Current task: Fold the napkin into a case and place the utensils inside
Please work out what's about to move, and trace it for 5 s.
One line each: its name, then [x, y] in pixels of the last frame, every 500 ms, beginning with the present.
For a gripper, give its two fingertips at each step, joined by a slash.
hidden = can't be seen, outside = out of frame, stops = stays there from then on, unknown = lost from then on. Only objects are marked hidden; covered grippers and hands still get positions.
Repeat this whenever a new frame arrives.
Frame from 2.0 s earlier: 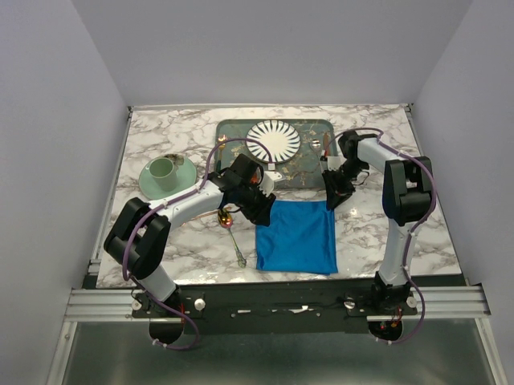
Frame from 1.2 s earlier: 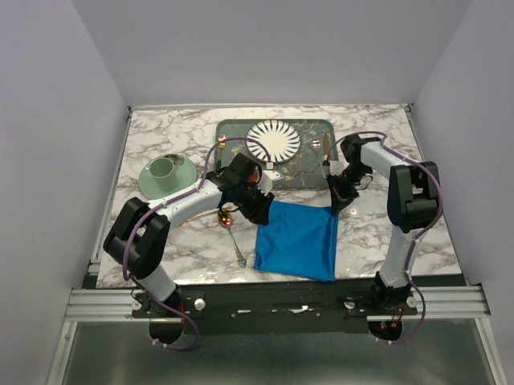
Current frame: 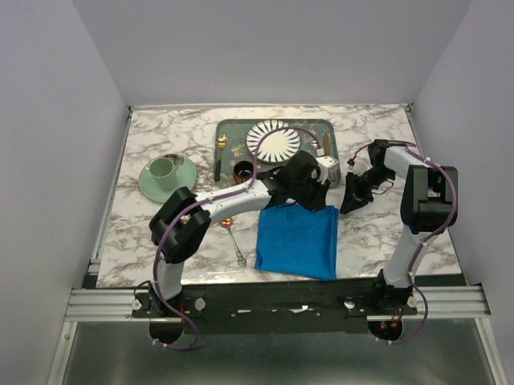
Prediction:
robot's left gripper: [320, 202]/[324, 206] [327, 211]/[334, 215] [328, 213]/[335, 218] [328, 216]/[335, 220] [332, 218]/[332, 218] [334, 220]/[334, 220] [316, 210]/[330, 222] [282, 191]/[294, 208] [267, 192]/[279, 208] [264, 216]/[268, 221] [268, 210]/[270, 213]
robot's right gripper: [341, 212]/[343, 213] [336, 214]/[337, 214] [336, 214]/[336, 214] [336, 214]/[336, 214] [335, 214]/[335, 214] [334, 214]/[334, 214] [334, 213]/[334, 213] [334, 192]/[342, 195] [329, 204]/[338, 207] [329, 211]/[330, 212] [327, 210]/[327, 210]

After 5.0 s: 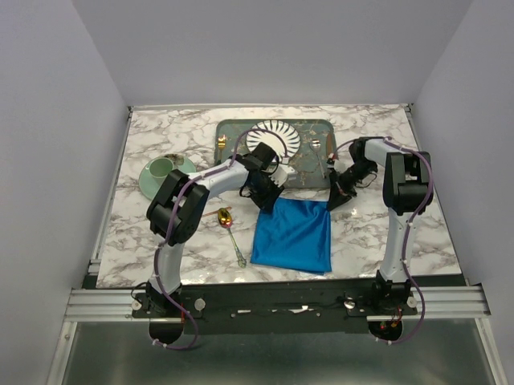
robot's left gripper: [268, 209]/[270, 212] [264, 201]/[273, 211] [248, 180]/[261, 189] [280, 204]/[283, 209] [312, 225]/[313, 227] [320, 222]/[320, 222] [316, 224]/[316, 224] [319, 224]/[319, 224] [320, 224]/[320, 224] [311, 195]/[313, 201] [256, 193]/[259, 197]
robot's right gripper: [327, 210]/[327, 210] [329, 198]/[329, 198] [320, 205]/[320, 205] [318, 206]/[318, 206] [320, 207]/[320, 207] [319, 210]/[319, 210] [319, 210]/[319, 210] [319, 210]/[319, 210] [319, 210]/[319, 210] [320, 206]/[320, 206] [315, 213]/[315, 213]

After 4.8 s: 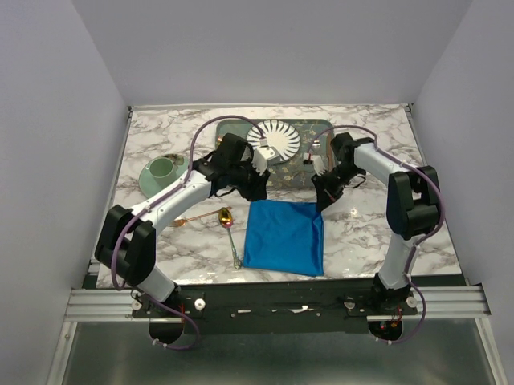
robot's left gripper: [264, 193]/[267, 197] [244, 188]/[250, 192] [238, 188]/[245, 201] [258, 202]/[258, 213] [264, 204]/[264, 214] [263, 207]/[263, 207] [265, 200]/[265, 200] [261, 218]/[261, 218] [260, 225]/[260, 225] stops
robot's right gripper: [317, 211]/[317, 211] [311, 220]/[311, 220] [315, 232]/[315, 232] [313, 229]/[313, 229] [313, 228]/[313, 228] [313, 224]/[313, 224] [313, 217]/[313, 217] [314, 222]/[314, 222] [316, 227]/[313, 221] [324, 218]/[322, 204] [325, 196]/[331, 186]

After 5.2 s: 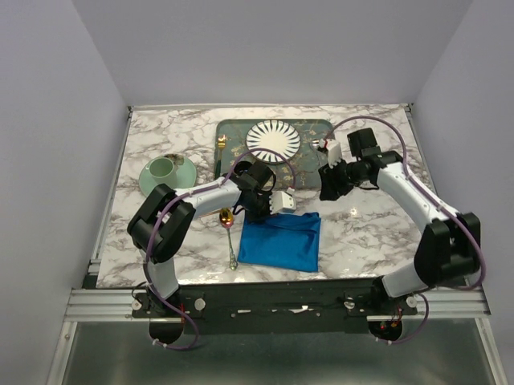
blue cloth napkin: [279, 241] [279, 241] [280, 241] [287, 233] [290, 229] stops
robot's right gripper: [321, 198]/[328, 192] [314, 217]/[320, 218] [317, 227]/[317, 227] [319, 206]/[319, 206] [321, 207]/[321, 207] [321, 208]/[321, 208] [322, 209]/[322, 209] [323, 208]/[323, 208] [322, 208]/[325, 208] [317, 212]/[322, 213] [316, 213]/[323, 214]

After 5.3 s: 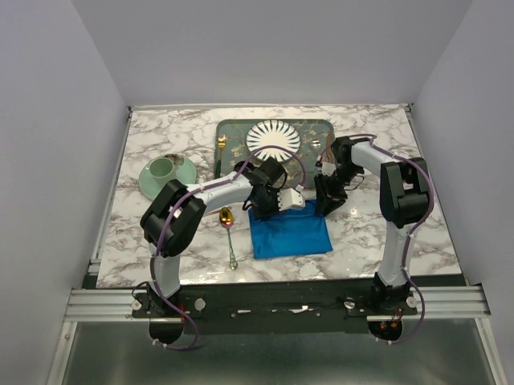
robot's left gripper: [267, 220]/[267, 220] [267, 220]/[267, 220] [268, 219]/[268, 219] [268, 219]/[268, 219] [268, 219]/[268, 219] [267, 216]/[267, 216] [267, 214]/[267, 214] [269, 214]/[269, 214] [269, 216]/[269, 216] [270, 230]/[270, 230] [282, 214]/[284, 225]
robot's right gripper: [316, 214]/[324, 215] [315, 211]/[322, 212] [315, 208]/[323, 210] [315, 206]/[323, 208] [318, 207]/[319, 207] [315, 203]/[315, 203] [316, 206]/[316, 206] [316, 208]/[318, 209] [320, 215]/[320, 215] [323, 223]/[323, 223] [323, 217]/[323, 217]

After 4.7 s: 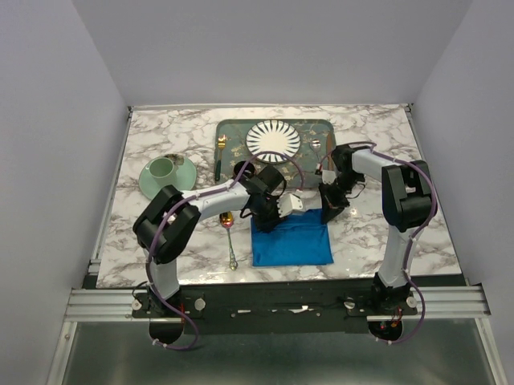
robot's left gripper: [269, 227]/[270, 232] [293, 215]/[294, 226] [301, 221]/[301, 229] [301, 224]/[301, 224] [300, 221]/[301, 227] [308, 212]/[308, 223] [313, 210]/[314, 222] [314, 212]/[315, 224] [315, 213]/[315, 223] [315, 219]/[315, 219] [315, 218]/[315, 218]

